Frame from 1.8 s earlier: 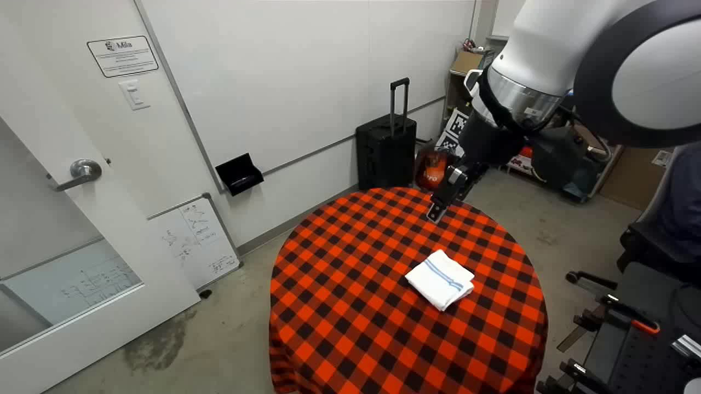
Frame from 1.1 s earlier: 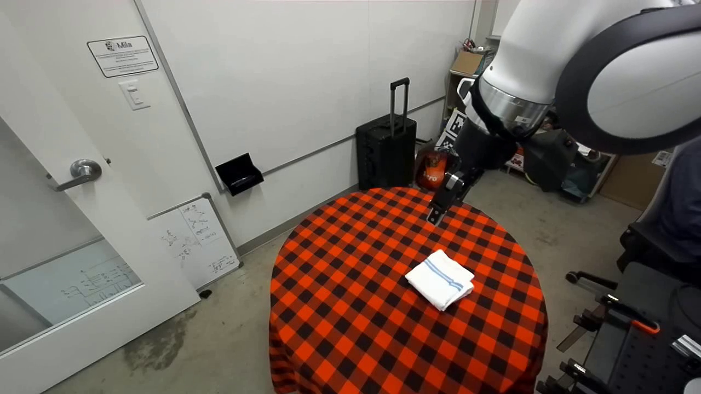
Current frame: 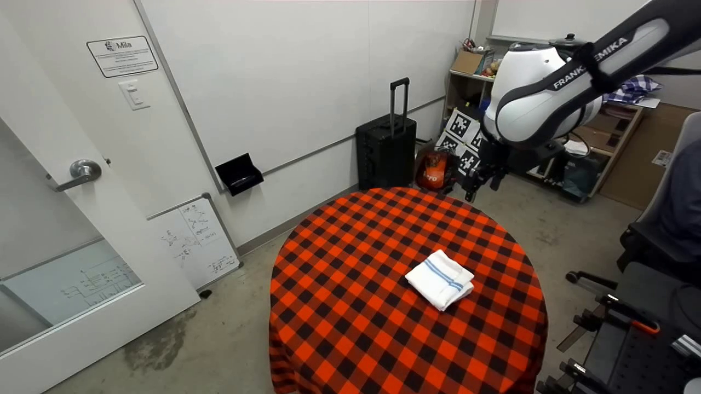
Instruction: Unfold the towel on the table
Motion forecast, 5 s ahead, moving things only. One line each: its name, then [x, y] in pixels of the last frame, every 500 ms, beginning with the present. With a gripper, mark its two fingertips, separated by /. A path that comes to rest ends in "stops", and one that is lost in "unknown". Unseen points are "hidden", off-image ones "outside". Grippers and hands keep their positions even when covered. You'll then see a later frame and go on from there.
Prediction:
gripper: [493, 189]/[470, 201] [487, 205]/[464, 215] [473, 219]/[452, 226] [468, 230]/[448, 238] [470, 240]/[451, 248] [469, 243]/[451, 251] [467, 240]/[449, 248] [463, 237]/[445, 245] [461, 237]/[443, 244] [462, 238]/[443, 245] [466, 256]/[447, 263]

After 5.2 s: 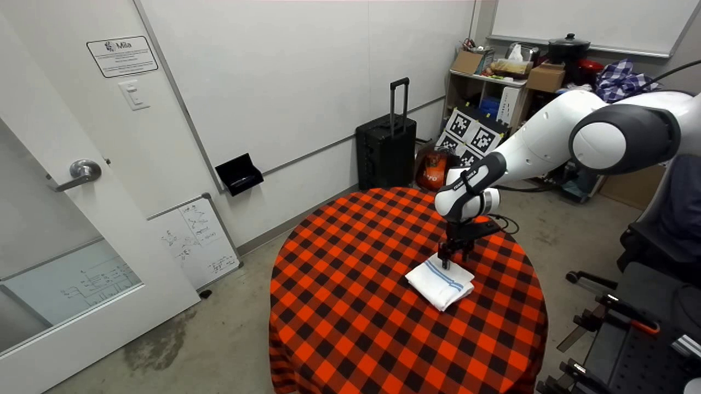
white towel with blue stripes: [440, 279] [441, 281] [441, 280] [441, 279] [440, 277] [440, 277] [440, 277] [440, 277] [437, 271] [436, 263] [438, 254]
gripper: [466, 262]/[448, 269] [458, 268]/[451, 271] [453, 267]/[451, 267] [450, 260]/[448, 261] [448, 256]/[446, 257] [450, 258]/[448, 259] [456, 258]/[446, 264] [453, 263]/[451, 264] [443, 247]/[443, 247] [436, 220]/[435, 221] [436, 199]/[435, 200]

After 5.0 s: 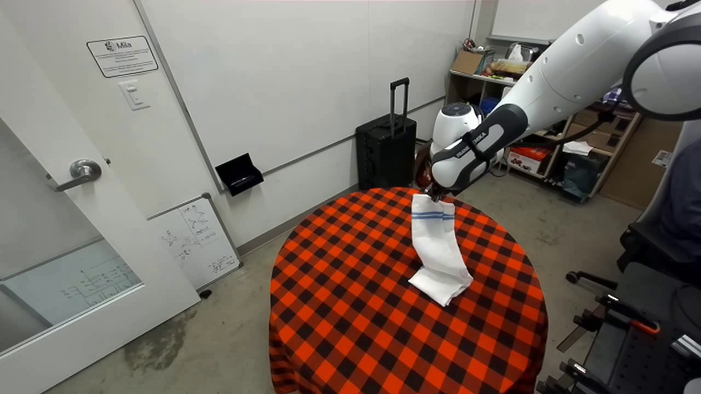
white towel with blue stripes: [438, 254] [446, 243] [446, 231] [434, 217] [446, 199] [469, 164] [491, 142] [511, 127] [515, 126] [487, 156] [469, 193]
gripper: [436, 199]/[435, 200] [443, 176]/[442, 177] [447, 160]/[446, 161] [450, 137]/[449, 138] [463, 114]/[462, 115] [495, 75]/[494, 75] [523, 53]/[521, 54] [549, 29]/[547, 30] [550, 27]/[547, 28] [506, 92]/[504, 93] [475, 153]/[473, 154]

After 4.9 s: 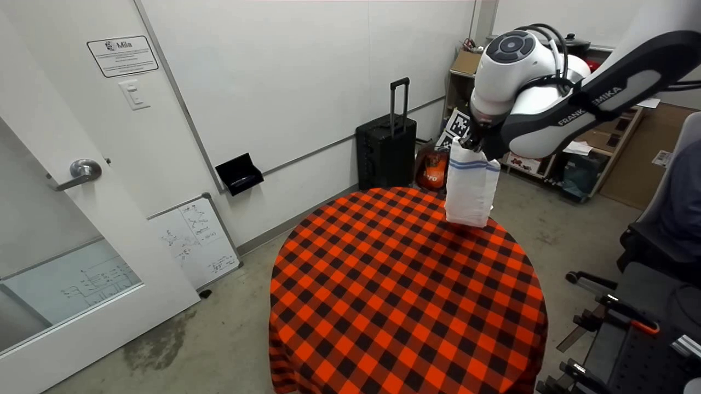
white towel with blue stripes: [470, 190] [461, 213] [457, 240] [454, 252] [452, 274] [452, 295] [450, 304] stops
gripper: [477, 148]/[476, 149] [457, 190]/[456, 191] [445, 242]/[444, 243] [439, 273]/[438, 275] [439, 304]/[439, 306] [444, 318]/[443, 322] [443, 313]/[439, 333] [429, 280]/[423, 305] [440, 243]/[430, 263] [461, 221]/[444, 232] [472, 213]/[454, 225]

